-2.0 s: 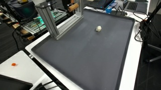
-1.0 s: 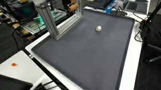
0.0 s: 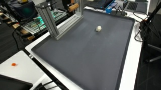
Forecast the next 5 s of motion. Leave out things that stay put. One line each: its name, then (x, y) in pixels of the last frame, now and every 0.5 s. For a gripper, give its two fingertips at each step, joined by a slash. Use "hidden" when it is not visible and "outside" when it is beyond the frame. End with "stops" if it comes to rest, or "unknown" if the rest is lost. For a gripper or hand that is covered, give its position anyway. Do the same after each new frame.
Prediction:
white dough: (99, 29) (99, 29) (99, 29) (99, 29) (99, 29) (99, 29) (99, 29) (97, 29) (96, 29) stops
wooden dough roller: (73, 5) (76, 5) (79, 4) (83, 3) (92, 7) (99, 15) (101, 23) (100, 25) (98, 26) (97, 26) (96, 26)
black robot gripper: outside outside outside outside outside (97, 5)/(99, 4) (100, 14)/(101, 12) (100, 17)/(101, 16) (98, 18)/(100, 16) (97, 18)/(98, 16) (96, 18)/(97, 16)

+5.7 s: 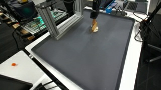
wooden dough roller: (94, 26) (92, 26) (90, 26) (90, 26) (90, 25) (93, 25) (94, 25) (96, 26) (97, 26) stops
black robot gripper: (94, 19)/(95, 17) (92, 19)/(93, 17) (91, 19)/(92, 17) (91, 19)/(92, 17) (91, 18)/(92, 16) (94, 17)/(94, 15) (95, 17)/(96, 16) (96, 18)/(97, 16) stops

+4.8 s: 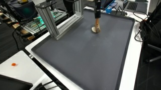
wooden dough roller: (97, 26) (96, 26) (95, 26) (94, 26) (93, 26) (94, 26) (95, 26) (96, 26) stops
black robot gripper: (98, 18)/(97, 16) (97, 18)/(96, 16) (96, 18)/(95, 16) (95, 18)/(94, 16) (95, 18)/(94, 16) (96, 18)/(95, 16) (96, 18)/(96, 16) (97, 18)/(96, 16) stops

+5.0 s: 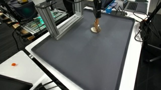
wooden dough roller: (97, 26) (98, 26) (97, 26) (97, 25) (97, 25) (96, 25) (95, 25) (94, 26) (93, 26) (92, 26) (91, 26)
black robot gripper: (98, 18)/(97, 16) (99, 18)/(98, 16) (98, 18)/(97, 16) (98, 17)/(97, 16) (97, 17)/(96, 15) (96, 17)/(96, 16) (95, 17)/(95, 16) (93, 18)/(93, 16) (92, 18)/(92, 16) (91, 18)/(91, 16) (90, 18)/(91, 16)

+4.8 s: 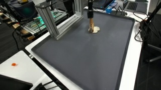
wooden dough roller: (91, 26) (91, 26) (91, 26) (91, 26) (89, 26) (85, 24) (84, 21) (81, 13) (79, 7) (78, 3) (75, 4)
black robot gripper: (90, 18)/(91, 16) (90, 18)/(90, 16) (90, 18)/(91, 17) (90, 19)/(91, 17) (88, 18)/(89, 16) (85, 18)/(86, 16) (83, 14)/(85, 13) (80, 4)/(82, 3) outside outside outside

